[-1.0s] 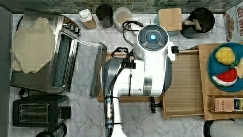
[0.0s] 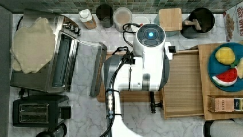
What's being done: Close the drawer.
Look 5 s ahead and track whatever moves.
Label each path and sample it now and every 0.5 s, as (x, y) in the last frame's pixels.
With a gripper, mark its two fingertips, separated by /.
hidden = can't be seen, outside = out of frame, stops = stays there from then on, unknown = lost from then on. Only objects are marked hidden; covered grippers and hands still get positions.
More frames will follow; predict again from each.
wooden drawer with black handle: (181, 84) (181, 84) (181, 84) (181, 84) (181, 84) (181, 84) (181, 84) (181, 84) (184, 84) (189, 83) (201, 82)
gripper: (144, 66)/(141, 64) (144, 68)/(141, 65) (144, 69)/(141, 67) (144, 66)/(141, 64) (144, 68)/(141, 67) (143, 68)/(140, 68) (143, 82)/(140, 82) (143, 83)/(140, 83) (148, 82)/(145, 81) (156, 80)/(153, 80) (172, 79)/(169, 79)

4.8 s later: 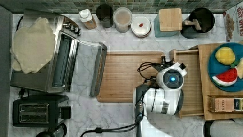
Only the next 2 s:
wooden drawer with black handle: (195, 83) (211, 82) (220, 81) stops
gripper: (164, 79)/(161, 79) (185, 78)/(182, 78) (189, 77)/(186, 77) stops

